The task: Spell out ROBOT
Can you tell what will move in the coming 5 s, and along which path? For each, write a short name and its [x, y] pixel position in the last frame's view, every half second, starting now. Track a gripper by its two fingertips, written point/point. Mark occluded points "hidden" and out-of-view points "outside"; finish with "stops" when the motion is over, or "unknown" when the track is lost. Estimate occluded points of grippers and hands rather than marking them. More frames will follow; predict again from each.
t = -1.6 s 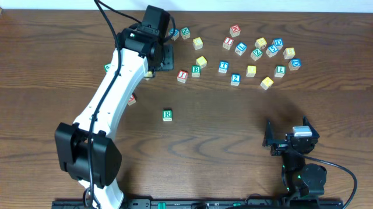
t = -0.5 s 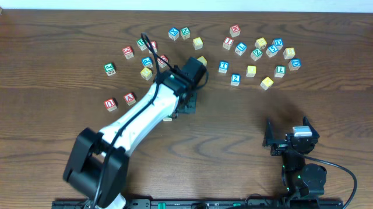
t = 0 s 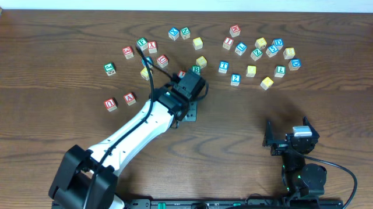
robot's left gripper: [179, 110]/[186, 110] [180, 110]/[187, 110] [179, 115]/[185, 115] [178, 114]/[184, 114] [178, 115]/[184, 116] [178, 115]/[184, 115] [176, 116]/[182, 116] stops

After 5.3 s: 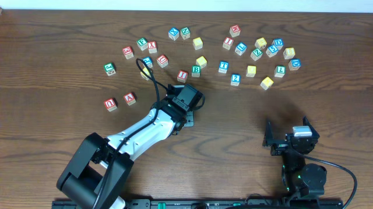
robot's left gripper: [174, 115]/[183, 115] [174, 114]/[183, 114] [174, 111]/[183, 111] [175, 103]/[184, 104] [167, 74]/[178, 75] [151, 57]/[163, 57] [152, 59]/[165, 59] [160, 54]/[172, 54] [182, 58]/[194, 60] [186, 54]/[197, 57] [194, 63]/[204, 66]

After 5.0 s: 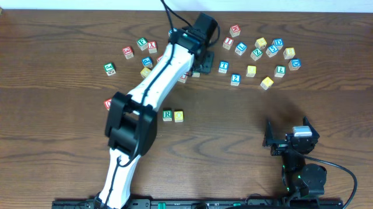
robot's left gripper: [194, 63]/[204, 66] [193, 66]/[203, 68] [191, 65]/[201, 67] [191, 66]/[201, 68] [190, 70]/[200, 72] [191, 69]/[201, 71] stops

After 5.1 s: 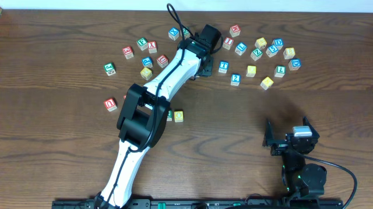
robot's left gripper: [192, 68]/[201, 69] [192, 68]/[201, 69] [191, 69]/[201, 71] [193, 69]/[199, 70] [193, 69]/[200, 70] [193, 69]/[199, 70] [194, 57]/[201, 58] [181, 52]/[189, 53] [194, 71]/[202, 72] [194, 99]/[201, 100] [200, 118]/[207, 120]

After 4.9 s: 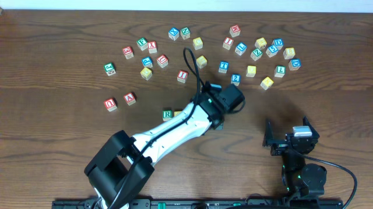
robot's left gripper: [201, 115]/[208, 117] [202, 117]/[209, 118] [191, 117]/[198, 118] [190, 116]/[197, 116] [187, 118]/[194, 118] [188, 117]/[195, 117] [188, 116]/[195, 117] [187, 115]/[193, 115] stops

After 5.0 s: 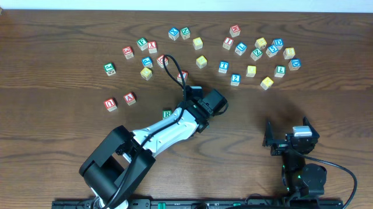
robot's left gripper: [185, 115]/[195, 115] [185, 115]/[195, 115] [185, 113]/[194, 113] [181, 108]/[191, 109] [183, 105]/[193, 105] [183, 89]/[193, 90] [183, 80]/[193, 82] [162, 74]/[173, 75] [157, 76]/[168, 76] [147, 71]/[158, 71] [143, 76]/[154, 77]
robot's right gripper: [269, 120]/[301, 117] [269, 120]/[301, 117] [269, 120]/[301, 117] [269, 120]/[301, 117] [269, 120]/[301, 117] [269, 120]/[301, 117] [269, 120]/[301, 117] [269, 120]/[301, 117] [269, 120]/[301, 117] [268, 117]/[301, 112] [271, 116]/[307, 110]

